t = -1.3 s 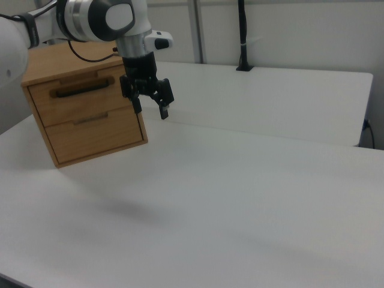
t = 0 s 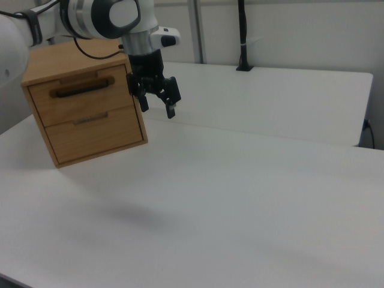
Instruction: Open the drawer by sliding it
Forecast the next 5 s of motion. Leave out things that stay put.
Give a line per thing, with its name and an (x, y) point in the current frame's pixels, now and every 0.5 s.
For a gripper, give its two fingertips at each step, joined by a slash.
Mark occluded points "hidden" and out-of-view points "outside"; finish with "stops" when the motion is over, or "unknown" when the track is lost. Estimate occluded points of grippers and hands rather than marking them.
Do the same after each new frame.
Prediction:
wooden drawer with black handle: (82, 95) (82, 95) (82, 95) (82, 95) (82, 95) (82, 95) (82, 95) (82, 96) (83, 99) (84, 102) (86, 105)
robot gripper: (145, 111)/(171, 118) (144, 113)/(171, 120) (144, 115)/(170, 121) (139, 113)/(164, 120) (112, 101)/(128, 113) (89, 91)/(97, 106) (83, 89)/(90, 103) (79, 88)/(85, 100) (80, 90)/(86, 103) (82, 96)/(88, 109) (85, 102)/(91, 116)

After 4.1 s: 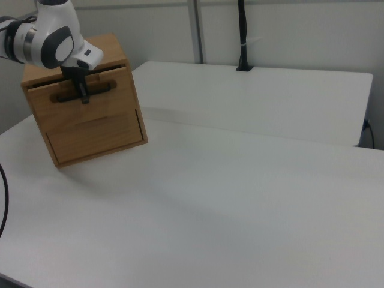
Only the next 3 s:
wooden drawer with black handle: (83, 99) (85, 103) (86, 106) (87, 109) stops
robot gripper: (80, 91)/(86, 103) (83, 97)/(89, 110) (85, 104)/(91, 117) (88, 109)/(94, 123) (88, 109)/(95, 123) (83, 101)/(94, 116) (74, 82)/(91, 98)

